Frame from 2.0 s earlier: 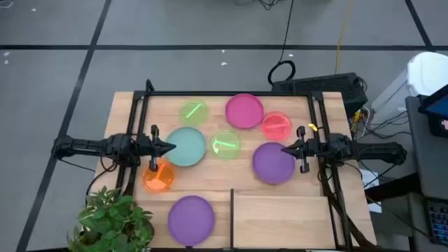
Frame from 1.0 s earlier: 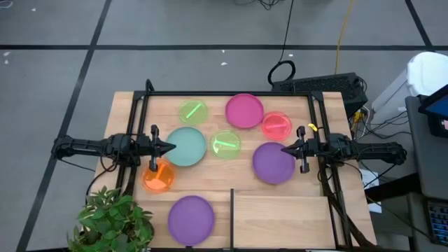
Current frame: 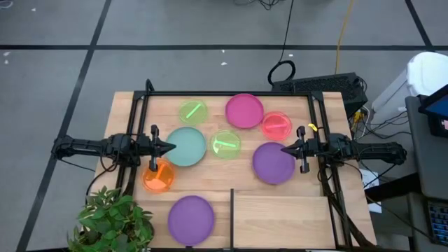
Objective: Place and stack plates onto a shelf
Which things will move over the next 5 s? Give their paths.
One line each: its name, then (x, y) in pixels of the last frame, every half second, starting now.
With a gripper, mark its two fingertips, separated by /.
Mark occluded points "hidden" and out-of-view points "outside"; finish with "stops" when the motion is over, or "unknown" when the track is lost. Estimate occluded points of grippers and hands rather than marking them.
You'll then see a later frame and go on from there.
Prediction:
robot's right gripper: (280, 150)/(280, 150) (280, 150)/(280, 150) (280, 150)/(280, 150) (280, 150)/(280, 150) (281, 150)/(281, 150) (282, 148)/(282, 148) (282, 140)/(282, 140) (273, 132)/(273, 132) (274, 132)/(274, 132) (272, 141)/(272, 141) (270, 144)/(270, 144)

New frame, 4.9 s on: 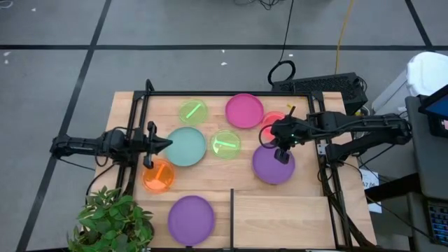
purple plate: (274, 163) (274, 163) (274, 163) (274, 163) (274, 163) (273, 163) (273, 162) (272, 162) (276, 158) (281, 156) (291, 170)
robot's left gripper: (173, 142)/(173, 143) (176, 137)/(176, 138) (190, 146)/(190, 147) (196, 155)/(196, 156) (204, 156)/(204, 157) (208, 159)/(208, 160) stops
robot's right gripper: (270, 143)/(270, 143) (271, 152)/(271, 152) (272, 166)/(272, 166) (279, 175)/(279, 175) (278, 177)/(278, 172) (281, 185)/(281, 179) (283, 182)/(282, 179) (284, 181)/(283, 179) (283, 177)/(282, 177) (282, 176)/(282, 176) (292, 190)/(292, 190)

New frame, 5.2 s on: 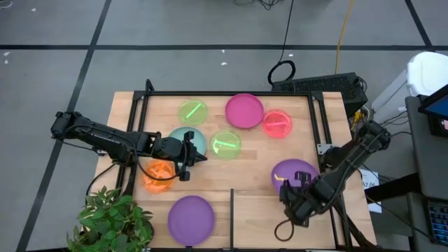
purple plate: (295, 178) (302, 198) (305, 206) (307, 213) (312, 220) (311, 223) stops
robot's left gripper: (207, 159)/(207, 160) (207, 159)/(207, 160) (208, 159)/(207, 160) (208, 159)/(208, 160) (208, 159)/(208, 160) (208, 159)/(208, 160) (208, 159)/(208, 160) (208, 159)/(208, 159) (209, 156)/(209, 156) (212, 149)/(212, 155) (216, 154)/(215, 160)
robot's right gripper: (294, 200)/(294, 200) (297, 219)/(297, 219) (302, 229)/(302, 229) (301, 237)/(301, 237) (306, 246)/(306, 246) (304, 248)/(304, 248) (303, 249)/(304, 245) outside/(301, 249) (289, 237)/(290, 232) (278, 224)/(278, 219) (277, 224)/(277, 219)

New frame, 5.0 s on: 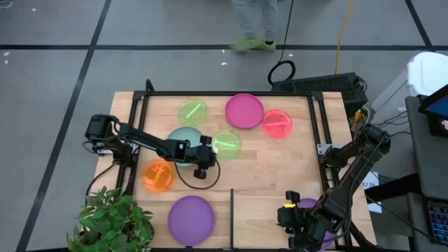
translucent green plate: (225, 144) (225, 144) (225, 144) (225, 143) (233, 141) (245, 142) (253, 158) (255, 182) (256, 203) (256, 200) (256, 199)
robot's left gripper: (216, 154)/(215, 160) (216, 153)/(214, 159) (218, 155)/(217, 157) (218, 156)/(218, 156) (225, 155)/(225, 155) (235, 153)/(235, 153) (244, 172)/(244, 173) (239, 200)/(239, 200) (237, 214)/(237, 214) (238, 210)/(237, 210) (238, 208)/(238, 208)
robot's right gripper: (277, 224)/(277, 219) (274, 224)/(274, 219) (273, 225)/(273, 220) (273, 226)/(272, 221) (273, 226)/(273, 221) (278, 232)/(277, 226) (281, 229)/(280, 224) (287, 224)/(287, 219) (286, 230)/(285, 225) (273, 241)/(271, 234) (261, 230)/(259, 224)

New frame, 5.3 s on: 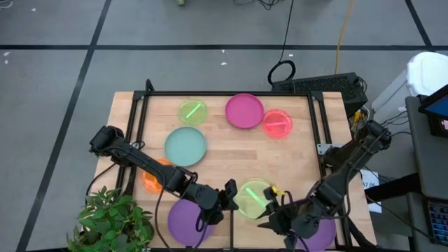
translucent green plate: (256, 198) (257, 197) (258, 197) (260, 202) (259, 208) (262, 212) (262, 213) (261, 216) stops
robot's left gripper: (238, 208)/(238, 208) (240, 205)/(239, 205) (240, 204)/(239, 204) (245, 203)/(243, 205) stops
robot's right gripper: (258, 224)/(256, 219) (272, 219)/(270, 214) (272, 218)/(271, 215) (273, 219)/(273, 219) (271, 220)/(271, 220) (269, 226)/(269, 226) (269, 231)/(269, 231) (269, 236)/(269, 235) (269, 237)/(267, 232) (264, 215)/(264, 215) (267, 213)/(267, 213)

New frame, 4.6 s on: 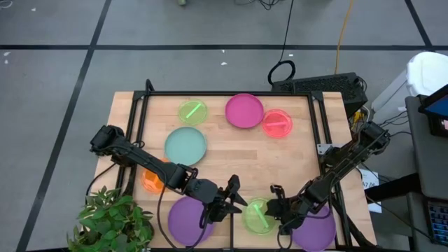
robot's left gripper: (247, 206)/(242, 212) (247, 206)/(242, 212) (251, 202)/(246, 209) (253, 176)/(251, 186) (244, 136)/(245, 145) (232, 127)/(234, 135) (229, 138)/(230, 146) (224, 147)/(226, 154) (215, 135)/(218, 142) (214, 139)/(215, 147) (216, 152)/(217, 159)
robot's right gripper: (265, 215)/(265, 214) (267, 215)/(267, 215) (264, 219)/(264, 219) (268, 215)/(268, 215) (270, 199)/(270, 199) (271, 191)/(271, 191) (269, 188)/(269, 188) (271, 166)/(271, 166) (269, 153)/(269, 153) (265, 152)/(265, 152) (267, 142)/(267, 142)

